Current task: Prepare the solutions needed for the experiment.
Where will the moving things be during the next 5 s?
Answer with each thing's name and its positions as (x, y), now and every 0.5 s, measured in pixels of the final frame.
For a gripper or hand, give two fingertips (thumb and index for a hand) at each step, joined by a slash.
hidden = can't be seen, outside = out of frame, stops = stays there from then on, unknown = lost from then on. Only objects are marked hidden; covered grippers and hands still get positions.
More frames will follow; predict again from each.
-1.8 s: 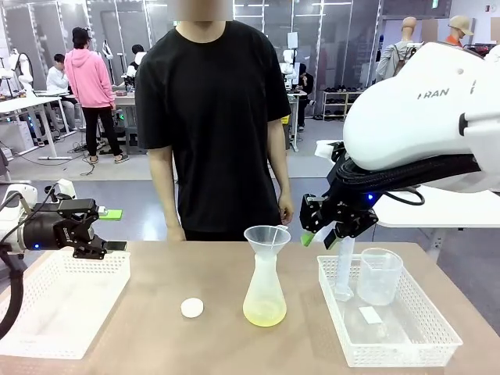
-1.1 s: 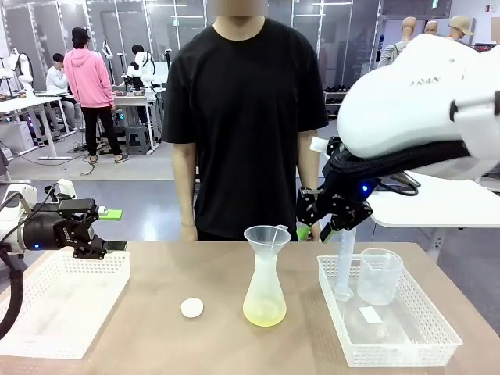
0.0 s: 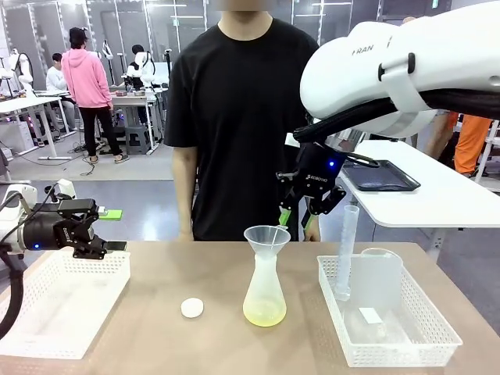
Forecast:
clear plastic funnel: (267, 248) (267, 248) (267, 248) (267, 248) (267, 248) (264, 248) (264, 244) (265, 234) (268, 219) (270, 206) (284, 209)
hand on the right: (306, 238)/(310, 246) (306, 238)/(310, 245) (305, 238)/(310, 245) (305, 238)/(309, 245) (305, 238)/(309, 245) (305, 238)/(309, 245) (304, 238)/(309, 245) (304, 238)/(309, 245) (304, 238)/(309, 245) (304, 237)/(309, 245) (295, 224)/(298, 230)
robot's right gripper: (302, 226)/(282, 222) (294, 230)/(274, 225) (293, 234)/(274, 229) (292, 245)/(273, 239) (280, 244)/(275, 242) (278, 244)/(277, 244) (277, 242)/(276, 242) (279, 231)/(278, 230) (281, 218)/(280, 218) (284, 206)/(283, 205) (300, 209)/(298, 208)

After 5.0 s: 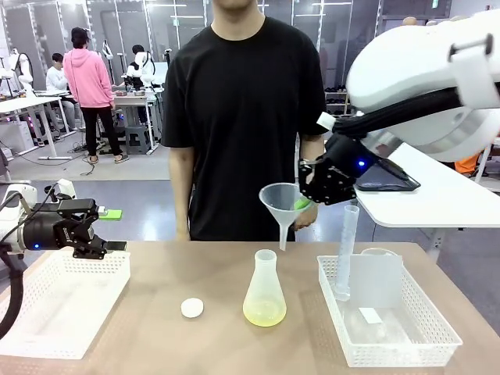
clear plastic funnel: (284, 209) (340, 225) (359, 242) (372, 260) (376, 281) (375, 292) (384, 318) (386, 324) (386, 323) stops
conical flask with yellow liquid: (265, 291) (265, 291) (254, 278) (246, 265) (242, 255) (248, 248) (248, 244) (248, 236) (247, 230) stops
white screw cap: (192, 307) (192, 307) (192, 307) (192, 307) (192, 307) (192, 307) (210, 251) (233, 204) (245, 195) (247, 195) (248, 198)
hand on the left: (190, 252)/(184, 261) (188, 250)/(183, 259) (188, 249)/(183, 258) (187, 248)/(183, 257) (187, 248)/(183, 257) (189, 237)/(176, 241) (214, 235)/(207, 258) (233, 195)/(234, 214) (246, 184)/(241, 198) (248, 180)/(238, 195) (245, 187)/(243, 197)
hand on the right: (295, 224)/(298, 230) (261, 248)/(286, 270) (248, 240)/(264, 256) (240, 231)/(248, 244) (237, 220)/(241, 234) (238, 215)/(245, 230) (239, 211)/(248, 224) (240, 206)/(247, 217) (239, 202)/(246, 210) stops
robot's right gripper: (300, 209)/(298, 208) (350, 223)/(349, 223) (382, 243)/(381, 243) (389, 261)/(388, 260) (390, 282)/(389, 281) (391, 292)/(384, 289) (396, 293)/(376, 284) (397, 293)/(375, 284) (397, 293)/(375, 284) (396, 293)/(376, 284) (383, 275)/(364, 264)

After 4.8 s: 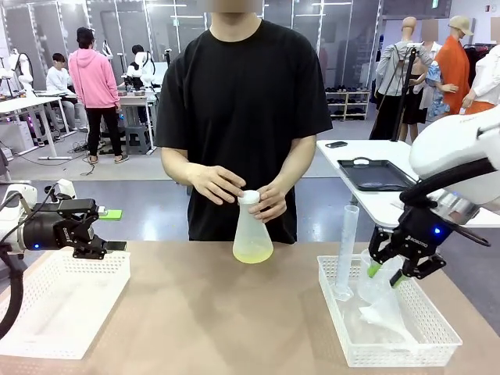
conical flask with yellow liquid: (252, 231) (247, 234) (237, 250) (226, 278) (221, 293) (220, 298) stops
white screw cap: (249, 197) (246, 199) (237, 214) (224, 241) (219, 256) (217, 262) stops
hand on the left: (245, 184)/(242, 195) (246, 191)/(243, 202) (241, 208)/(235, 221) (228, 227)/(220, 240) (219, 225)/(217, 234) (188, 223)/(184, 229) (174, 241)/(169, 250) (207, 235)/(203, 244) (240, 230)/(238, 239) (295, 255)/(294, 267) (368, 317)/(372, 337)
hand on the right: (241, 202)/(250, 211) (238, 205)/(247, 211) (254, 211)/(260, 216) (283, 221)/(284, 226) (290, 230)/(290, 235) (286, 232)/(285, 238) (278, 226)/(280, 233) (291, 217)/(291, 224) (303, 207)/(303, 216) (315, 207)/(314, 215) (327, 232)/(333, 240)
robot's left gripper: (122, 217)/(126, 244) (122, 217)/(126, 244) (122, 217)/(126, 244) (122, 217)/(126, 244) (122, 217)/(126, 244) (122, 217)/(126, 244) (122, 217)/(126, 244) (122, 217)/(126, 244) (122, 217)/(126, 244) (142, 202)/(146, 224) (175, 205)/(180, 215)
robot's right gripper: (390, 285)/(370, 274) (373, 265)/(361, 252) (370, 263)/(367, 244) (362, 251)/(361, 231) stops

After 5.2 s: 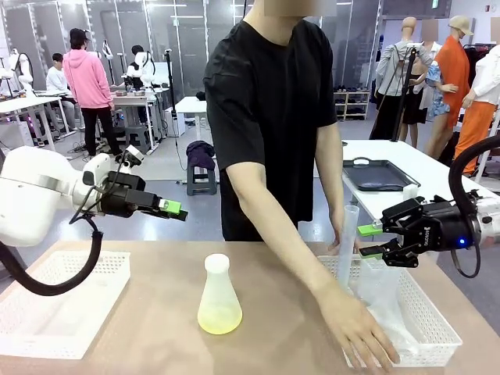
clear plastic funnel: (387, 320) (374, 275) (354, 210) (347, 170) (373, 163) (384, 169) stops
white perforated basket: (386, 312) (370, 269) (350, 206) (344, 166) (368, 162) (379, 167) stops
clear graduated cylinder: (346, 254) (341, 218) (329, 171) (326, 141) (348, 137) (360, 145) stops
clear plastic beaker: (379, 277) (370, 241) (353, 188) (342, 154) (364, 149) (376, 157) stops
hand on the left: (387, 337)/(398, 361) (364, 283)/(362, 296) (345, 211)/(341, 221) (341, 171)/(337, 180) (370, 162)/(366, 172) (382, 169)/(377, 178) (383, 172)/(378, 181) (381, 172)/(377, 181) (384, 173)/(380, 181) (388, 173)/(384, 181) (391, 172)/(387, 179)
hand on the right: (331, 248)/(347, 257) (335, 219)/(350, 224) (327, 174)/(340, 177) (323, 145)/(334, 151) (341, 143)/(351, 146) (353, 149)/(363, 152) (357, 153)/(367, 156) (357, 154)/(368, 156) (357, 154)/(367, 156) (356, 153)/(367, 156) outside
robot's left gripper: (181, 209)/(187, 215) (180, 209)/(187, 215) (188, 208)/(197, 206) (189, 224)/(201, 208) (192, 229)/(204, 211) (197, 241)/(211, 219) (195, 250)/(213, 228) (199, 266)/(221, 247) (199, 279)/(225, 261) (202, 286)/(230, 267) (209, 292)/(237, 273)

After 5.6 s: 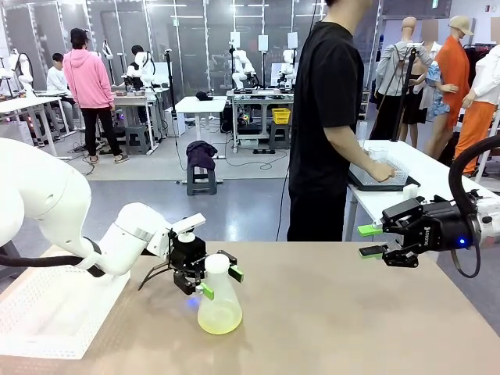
conical flask with yellow liquid: (220, 298) (220, 297) (220, 295) (212, 270) (197, 245) (147, 219) (91, 212) (65, 228) (68, 250) (72, 270) (74, 279)
white screw cap: (217, 262) (220, 261) (220, 258) (212, 235) (197, 211) (145, 184) (83, 176) (50, 193) (53, 215) (60, 235) (63, 244)
robot's left gripper: (219, 296)/(241, 281) (232, 287)/(239, 282) (233, 282)/(241, 277) (236, 264)/(243, 260) (214, 231)/(220, 226) (162, 202)/(167, 198) (103, 189)/(107, 185) (74, 204)/(78, 199) (78, 226)/(82, 222) (84, 246)/(88, 241) (87, 261)/(91, 256)

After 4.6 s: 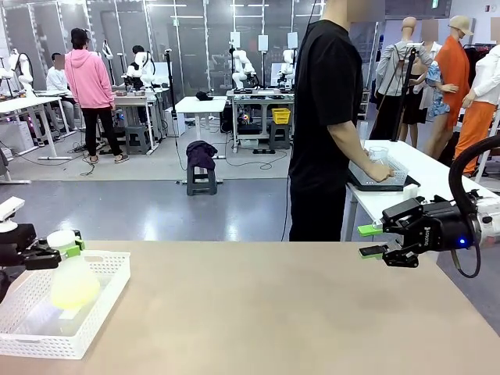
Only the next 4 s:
conical flask with yellow liquid: (73, 274) (74, 280) (75, 284) stops
white screw cap: (61, 239) (63, 245) (65, 250) stops
robot's left gripper: (84, 250)/(88, 245) (87, 262)/(91, 257) (83, 269)/(92, 257) (73, 276)/(88, 256) (66, 278)/(82, 256) (67, 278)/(83, 256) (66, 278)/(82, 256) (29, 272)/(45, 250) (10, 246)/(32, 237)

